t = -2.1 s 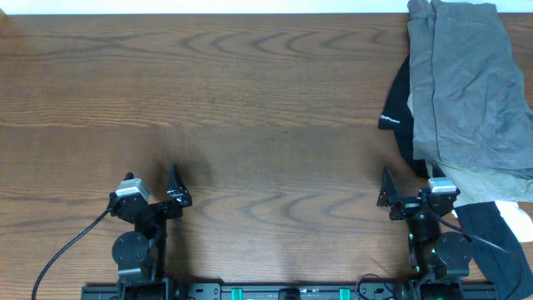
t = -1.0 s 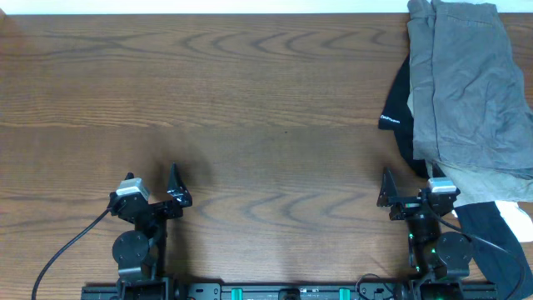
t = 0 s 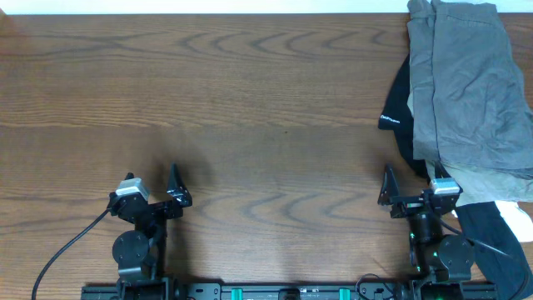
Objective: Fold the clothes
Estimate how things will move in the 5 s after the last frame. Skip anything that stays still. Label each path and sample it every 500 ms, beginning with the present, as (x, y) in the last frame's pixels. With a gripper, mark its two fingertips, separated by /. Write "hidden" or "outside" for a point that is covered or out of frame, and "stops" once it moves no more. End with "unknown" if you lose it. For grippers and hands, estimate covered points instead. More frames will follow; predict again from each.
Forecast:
robot's left gripper: (135, 174)/(176, 165) (137, 170)/(178, 163) (140, 127)/(182, 119) (154, 113)/(192, 103) (170, 130)/(204, 118) (190, 103)/(227, 99) (208, 38)/(252, 41) (205, 40)/(249, 43) stops
robot's right gripper: (388, 164)/(435, 161) (392, 158)/(440, 153) (392, 87)/(442, 83) (364, 54)/(404, 47) (380, 27)/(420, 21) (439, 14)/(481, 16) (428, 18)/(458, 21) (429, 23)/(454, 27) (434, 26)/(456, 30) (436, 26)/(458, 30) (449, 32)/(451, 32)

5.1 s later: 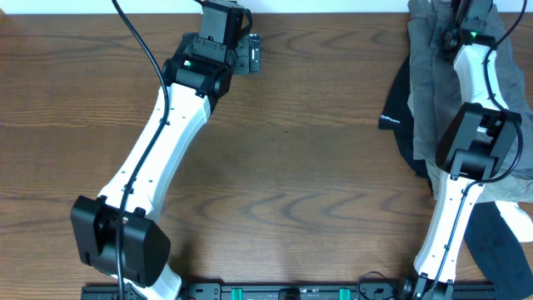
grey shorts: (471, 93) (470, 88) (393, 99) (316, 111) (287, 118) (290, 123) (290, 125) (290, 128) (286, 126) (281, 123) (263, 117)
robot's left gripper: (205, 43)/(249, 45) (203, 43)/(248, 43) (124, 39)/(176, 28) (65, 71)/(118, 51) (74, 69)/(128, 54) (151, 52)/(195, 77) (188, 47)/(216, 83) (211, 59)/(212, 60) (206, 43)/(207, 44) (198, 27)/(199, 27) outside
robot's right gripper: (450, 33)/(450, 33) (467, 6)/(467, 6) outside (292, 9)/(292, 9) (271, 36)/(271, 36) (267, 51)/(267, 51) (266, 56)/(266, 56) (265, 58)/(265, 58) (261, 65)/(261, 65) (246, 81)/(246, 81) (262, 121)/(265, 119)

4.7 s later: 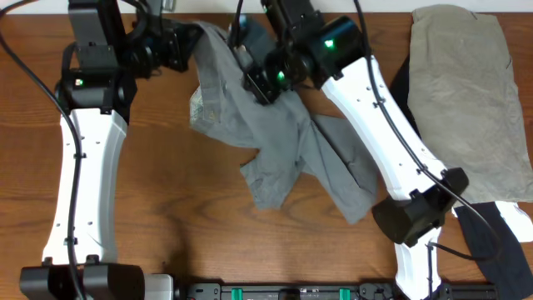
grey shorts: (279, 122) (253, 114) (227, 107) (217, 103) (217, 103) (215, 103) (215, 103) (215, 109) (220, 110) (238, 106) (238, 105)
robot's left gripper: (195, 21)/(196, 22) outside outside (109, 8)/(111, 8) (110, 10)/(111, 10) (110, 11)/(111, 11) (111, 13)/(112, 12) (116, 26)/(117, 25) (119, 36)/(120, 36) (129, 36)/(130, 36) (136, 39)/(137, 39)
robot's right gripper: (249, 92)/(249, 91) (260, 123)/(266, 119) (212, 157)/(224, 142) (187, 176)/(209, 151) (183, 183)/(209, 154) (205, 161)/(206, 160) (216, 151)/(216, 151) (265, 130)/(265, 130) (285, 125)/(285, 125) (323, 107)/(331, 104) (244, 130)/(257, 118)

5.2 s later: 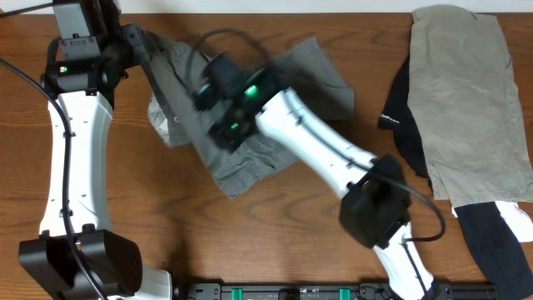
grey shorts: (238, 104) (238, 104) (238, 104) (237, 103) (226, 81) (235, 99) (246, 119) (257, 139) (248, 102) (247, 92) (249, 93)
robot's left gripper: (135, 38)/(136, 37) (129, 37)/(130, 37) (124, 38)/(125, 38) (124, 37)/(124, 37) (116, 33)/(117, 33) (96, 37)/(97, 37) (73, 97)/(75, 97) (97, 74)/(98, 74) (129, 25)/(130, 25) (153, 21)/(154, 21) (151, 21)/(181, 17)
robot's right gripper: (213, 148)/(226, 132) (217, 180)/(233, 158) (221, 192)/(240, 164) (238, 178)/(238, 178) (321, 80)/(321, 80) (378, 47)/(378, 47) (444, 87)/(444, 87) (440, 74)/(440, 74) (373, 19)/(373, 19) (342, 19)/(342, 19) (324, 15)/(360, 9)

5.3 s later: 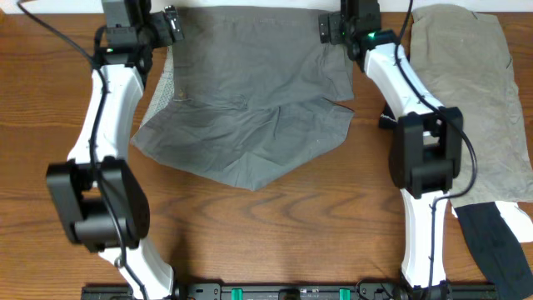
robot's left gripper: (134, 25)/(173, 17) (128, 89)/(172, 80) (133, 127)/(171, 116) (150, 137)/(166, 133) (160, 139)/(161, 139) stops
robot's right gripper: (326, 22)/(363, 15) (324, 61)/(360, 56) (287, 130)/(318, 123) (274, 166)/(302, 157) (281, 171)/(307, 164) (288, 162)/(306, 158) (300, 140)/(300, 140) (266, 92)/(292, 85) (291, 128)/(329, 119) (307, 148)/(344, 145) (297, 135)/(321, 133)

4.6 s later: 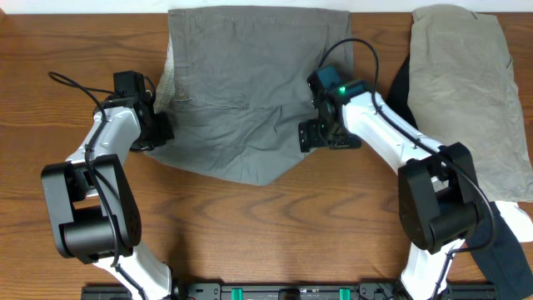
robot's right gripper: (305, 148)/(339, 146) (304, 137)/(313, 136) (325, 123)/(325, 123) (302, 123)/(302, 123) (306, 118)/(307, 118) (257, 153)/(287, 131) (280, 142)/(310, 129) (253, 118)/(269, 108) (225, 154)/(243, 140) (259, 115)/(284, 101) (283, 148)/(303, 139)

